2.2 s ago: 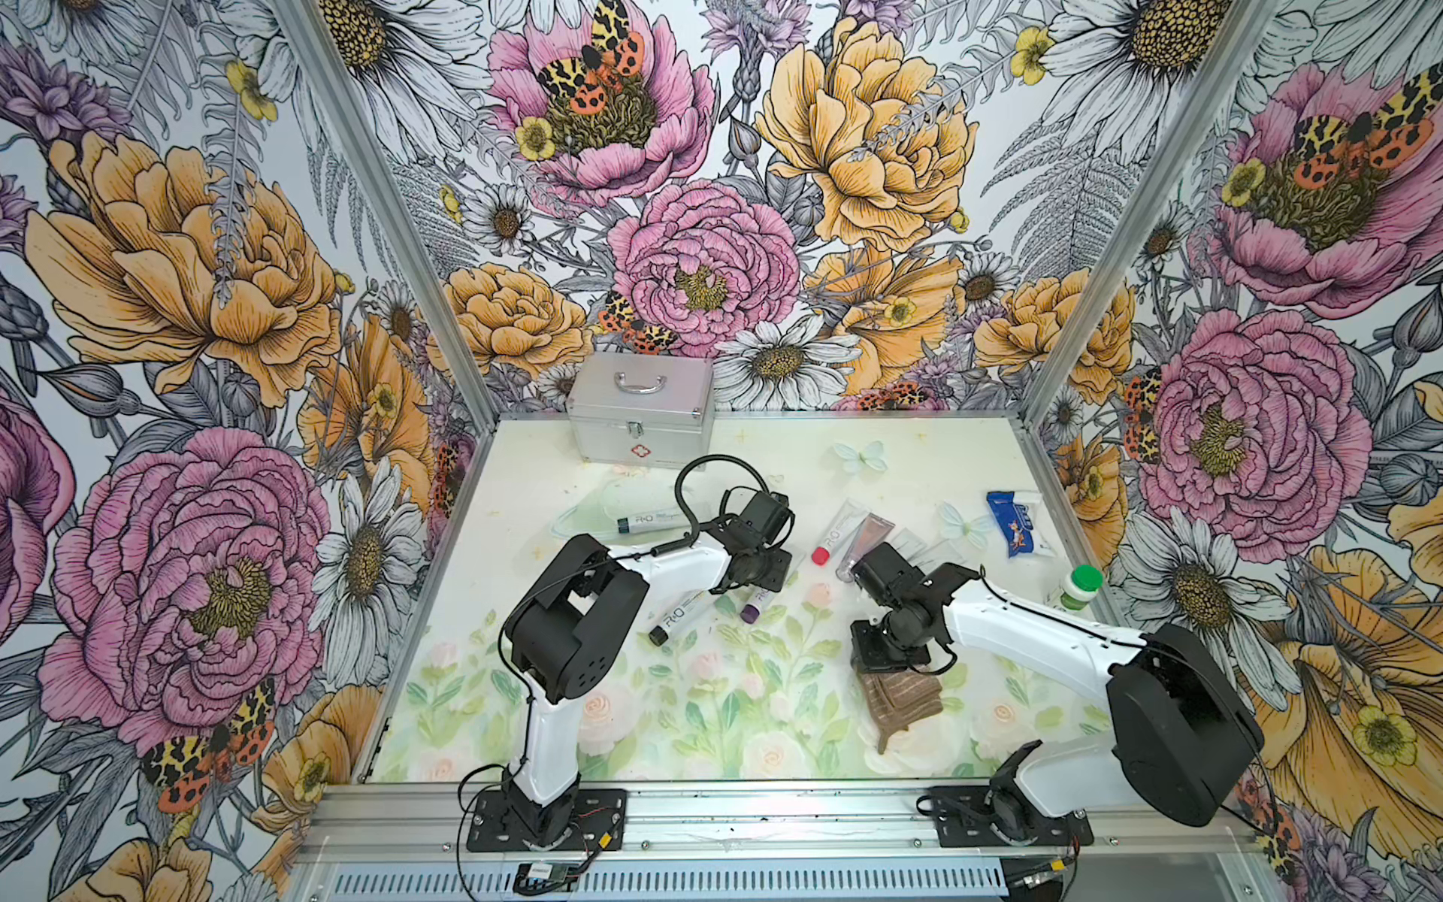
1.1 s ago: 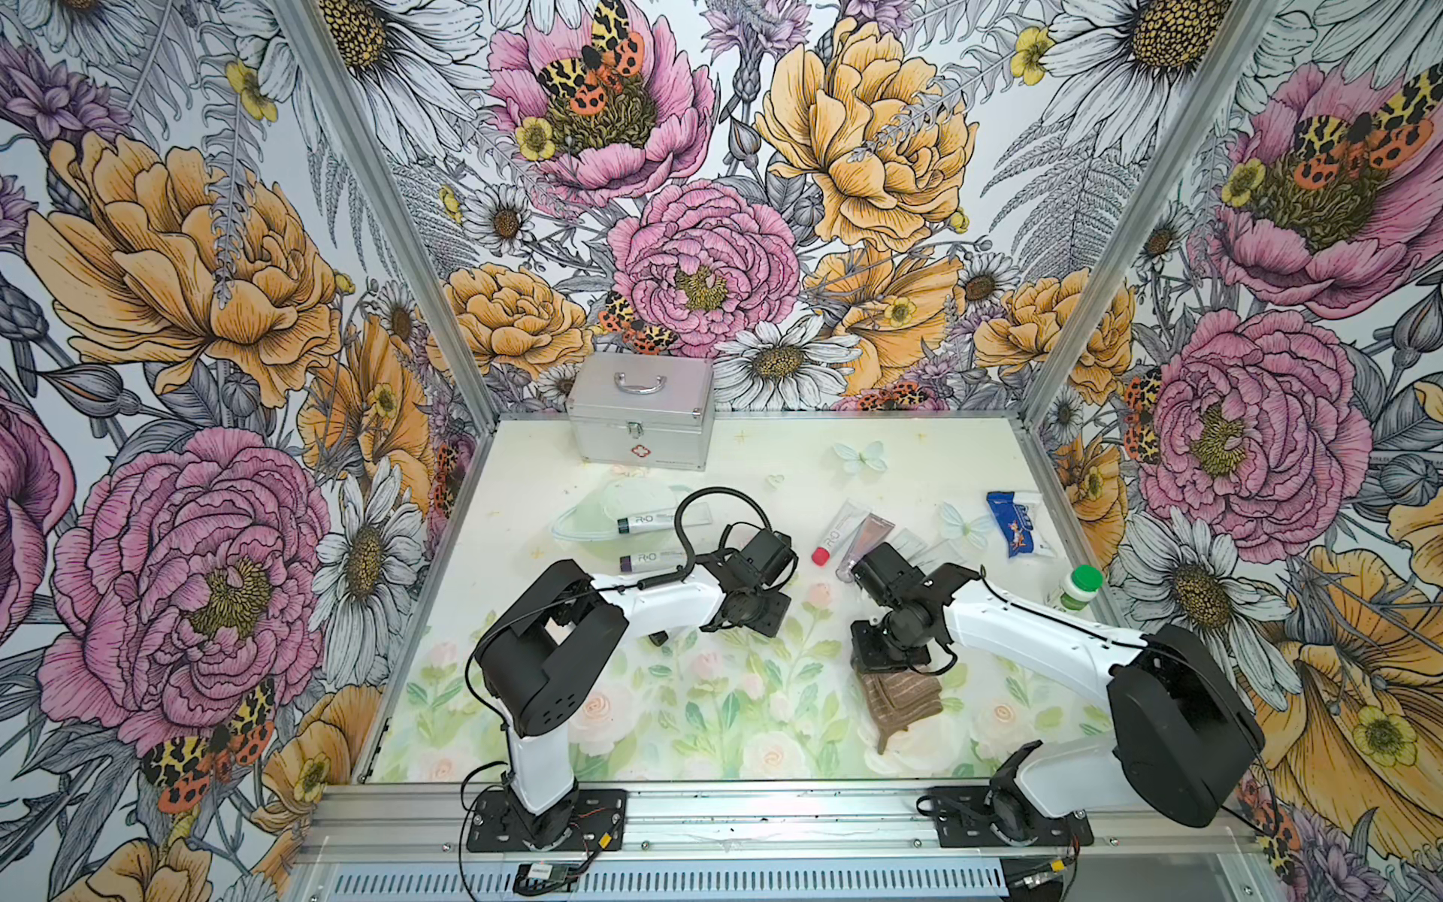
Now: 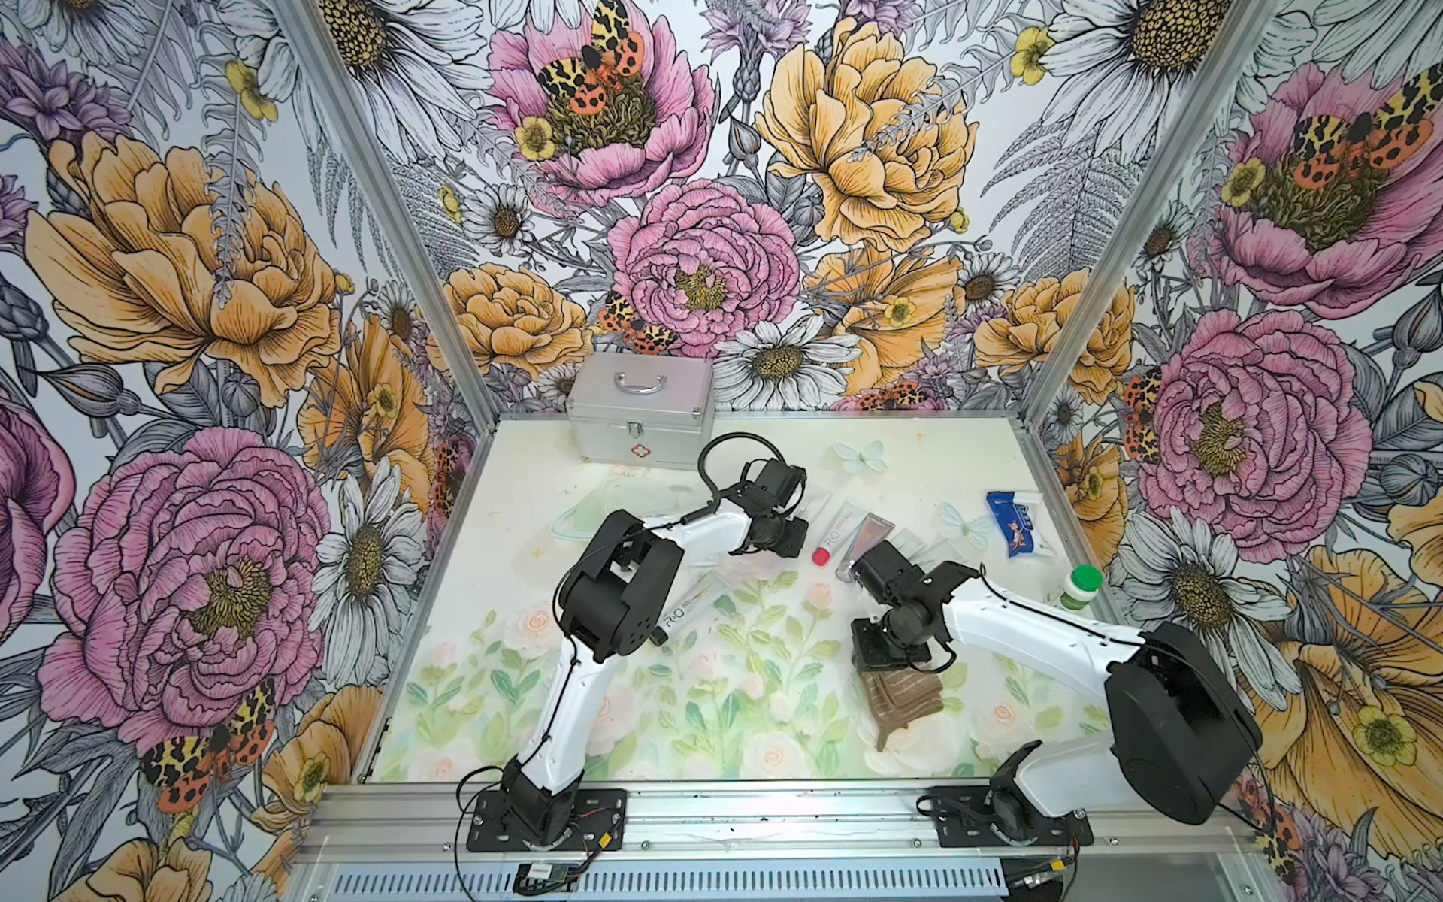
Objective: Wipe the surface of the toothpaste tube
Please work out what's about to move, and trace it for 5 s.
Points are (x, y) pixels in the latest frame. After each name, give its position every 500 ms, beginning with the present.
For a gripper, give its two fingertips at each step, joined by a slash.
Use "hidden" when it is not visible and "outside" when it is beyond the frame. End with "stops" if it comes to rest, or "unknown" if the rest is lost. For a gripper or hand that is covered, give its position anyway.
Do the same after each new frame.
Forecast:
brown cloth: (900, 699) (899, 696) (896, 694) (891, 691) (888, 688) (886, 686) (884, 686) (884, 686) (877, 679) (870, 674) (845, 676)
white tube with black cap: (685, 609) (685, 609) (685, 609) hidden hidden hidden hidden (787, 656) stops
left gripper: (787, 537)/(798, 548) (804, 535)/(815, 547) (771, 546)/(782, 562) (712, 590)/(723, 609) (681, 622)/(692, 638) (698, 639)/(709, 650) (749, 672)/(763, 683) (764, 683)/(778, 695) stops
right gripper: (870, 670)/(884, 667) (870, 667)/(883, 665) (867, 667)/(880, 665) (862, 664)/(875, 662) (859, 661)/(873, 658) (859, 658)/(873, 656) (859, 658)/(873, 656) (859, 658)/(873, 656) (852, 649)/(866, 647) (848, 645)/(861, 643) (818, 649)/(832, 647)

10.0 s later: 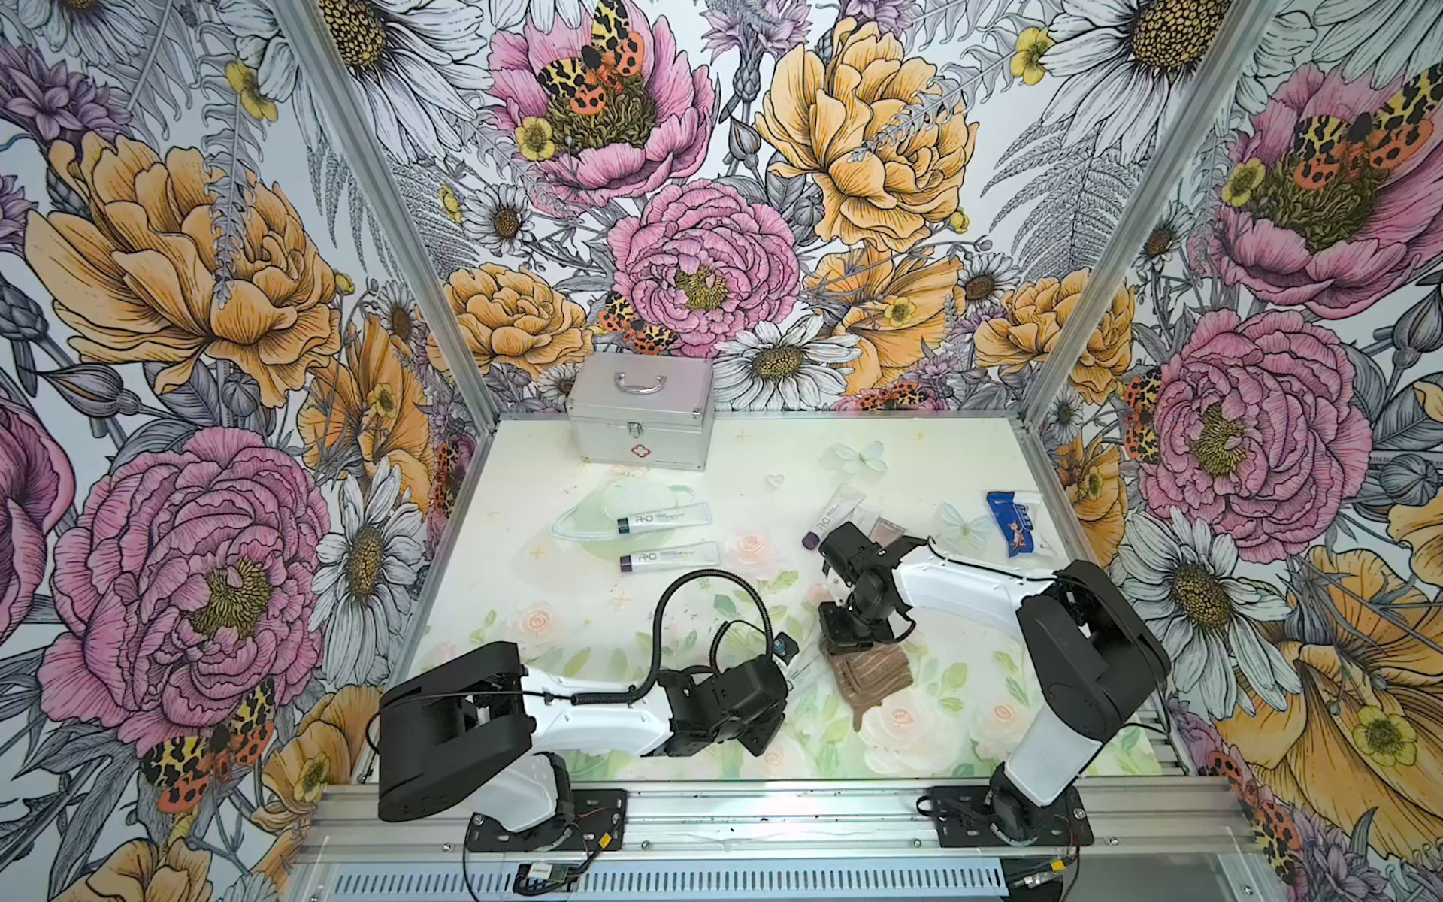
brown cloth: (870, 674) (855, 690) (854, 692) (872, 675) (847, 676) (843, 676) (862, 672) (861, 685) (852, 704) (866, 675) (841, 666)
right gripper: (837, 652)/(850, 649) (818, 667)/(832, 665) (822, 665)/(836, 663) (841, 648)/(854, 646) (817, 652)/(831, 650) (814, 654)/(827, 652) (831, 649)/(845, 647) (829, 662)/(842, 659) (818, 679)/(832, 676) (836, 650)/(849, 648) (813, 641)/(826, 638)

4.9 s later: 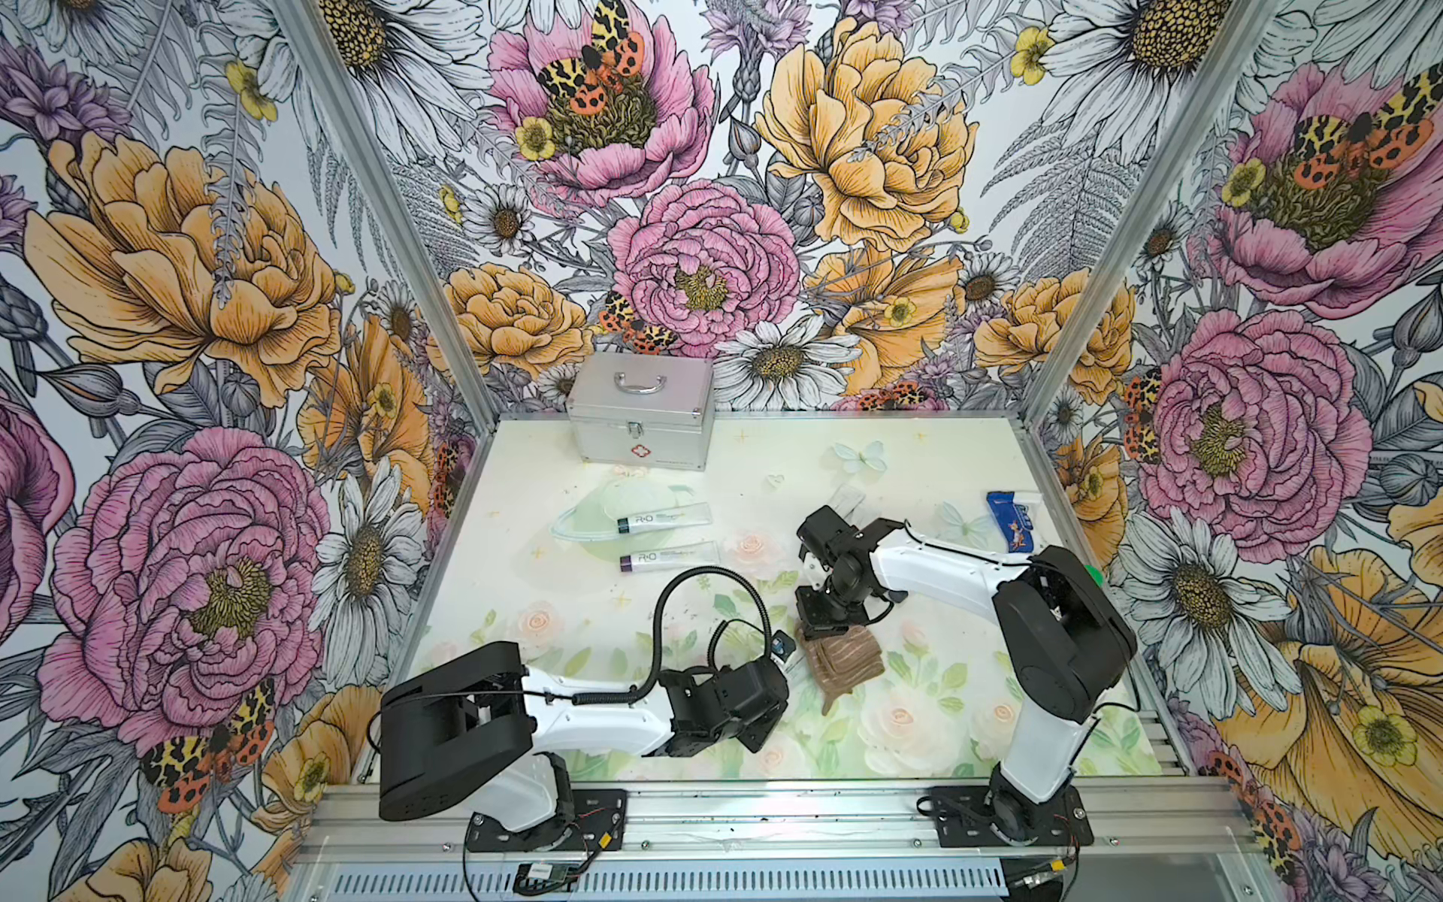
right gripper: (814, 636)/(827, 634) (810, 657)/(824, 655) (824, 642)/(837, 640) (819, 653)/(833, 651) (816, 657)/(830, 655) (822, 653)/(835, 651) (820, 660)/(833, 657) (813, 665)/(826, 663) (809, 660)/(823, 658) stops

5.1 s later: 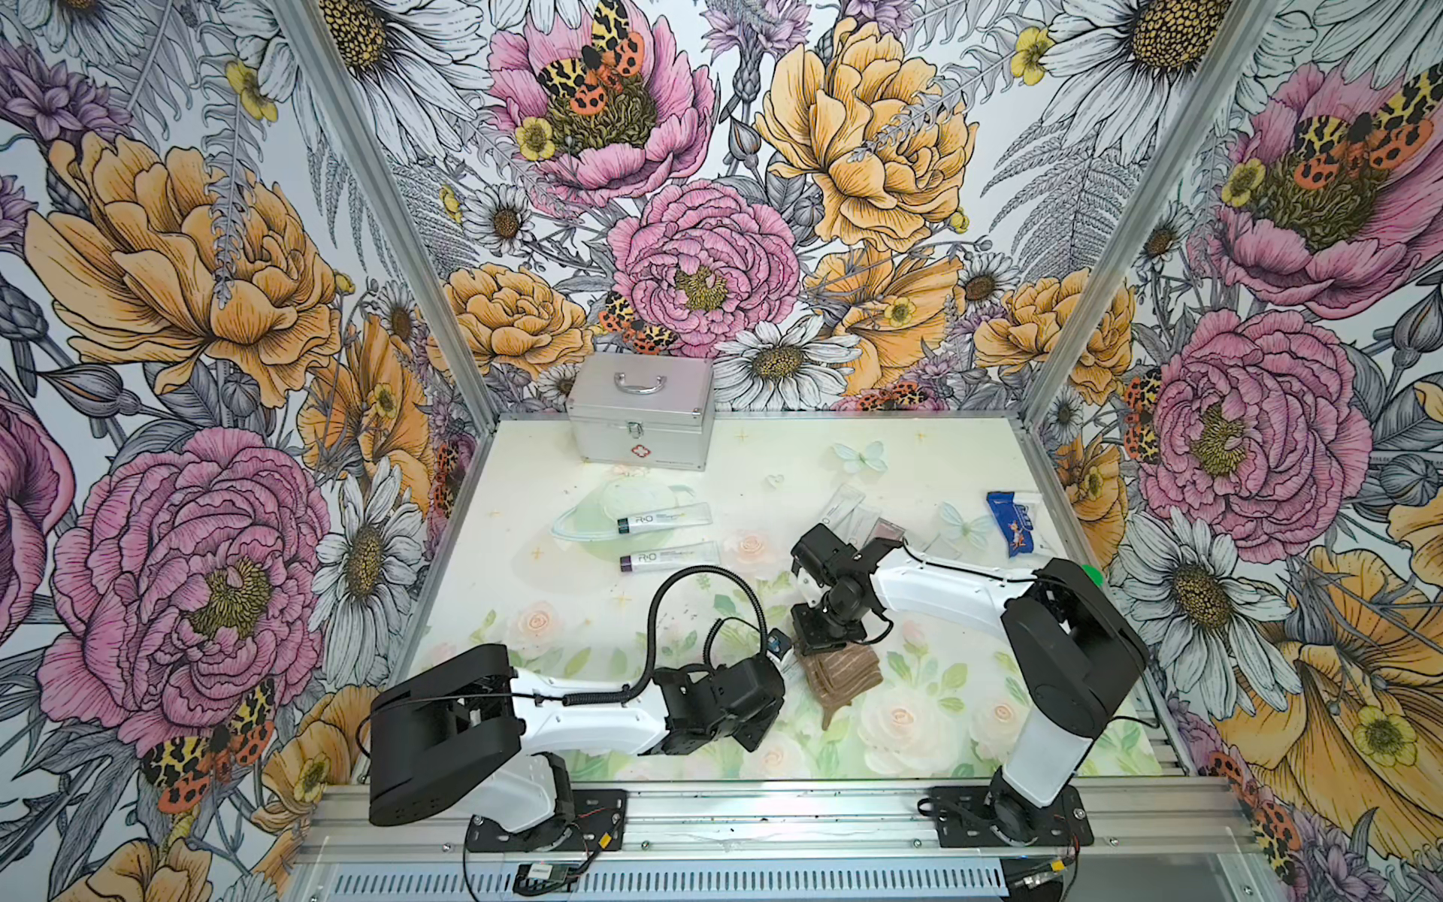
brown cloth: (841, 674) (855, 667) (832, 686) (854, 692) (876, 698) (891, 702) (881, 693) (874, 686) stops
white tube with black cap: (794, 670) (794, 670) (794, 670) (779, 651) (765, 633) (756, 608) (773, 559) (787, 526) stops
left gripper: (760, 699)/(773, 710) (760, 699)/(773, 710) (760, 701)/(773, 713) (750, 684)/(764, 694) (741, 666)/(754, 676) (736, 641)/(750, 650) (752, 587)/(766, 596) (767, 551)/(782, 561) (759, 546)/(773, 559) (718, 548)/(727, 563) (677, 550)/(681, 567)
right gripper: (809, 652)/(823, 649) (818, 649)/(832, 647) (803, 663)/(816, 661) (823, 669)/(836, 666) (843, 674)/(856, 672) (857, 677)/(871, 674) (849, 667)/(862, 664) stops

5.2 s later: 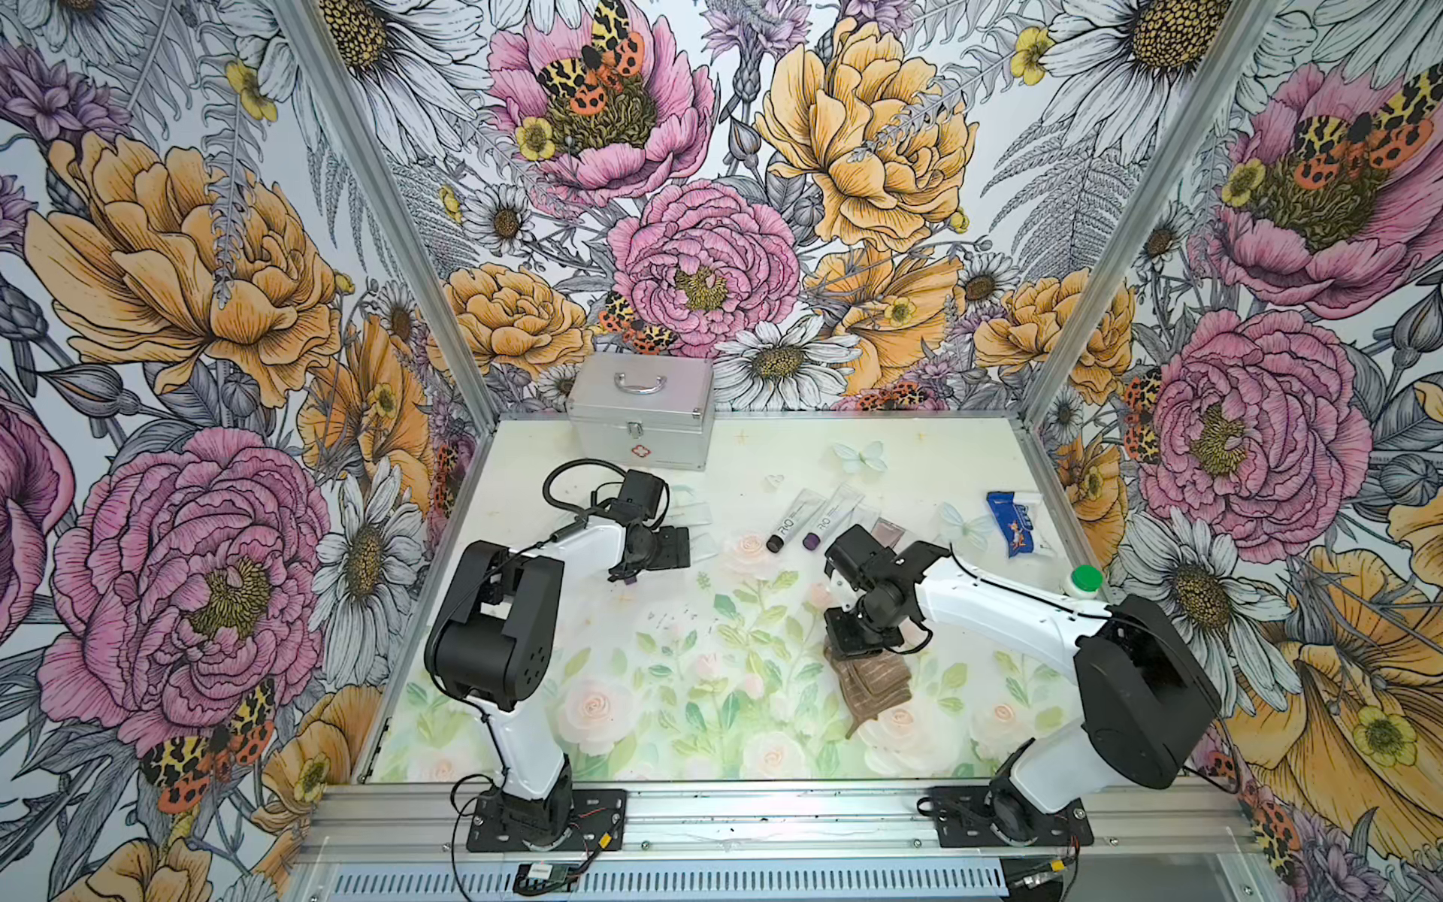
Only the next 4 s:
brown cloth: (870, 686) (870, 686) (870, 686) (870, 686) (870, 686) (870, 684) (865, 680) (853, 670) (836, 664)
white toothpaste tube with navy cap: (670, 557) (709, 586) (748, 616) (787, 645) (789, 652) (791, 652) (788, 655) stops
left gripper: (661, 550)/(663, 568) (696, 594)/(702, 610) (731, 637)/(741, 651) (767, 681)/(780, 692) (761, 690)/(774, 700) stops
right gripper: (843, 658)/(857, 656) (843, 658)/(857, 656) (843, 658)/(857, 656) (843, 658)/(857, 656) (843, 658)/(857, 656) (841, 657)/(855, 654) (837, 653)/(851, 650) (829, 643)/(843, 640) (811, 637)/(825, 635)

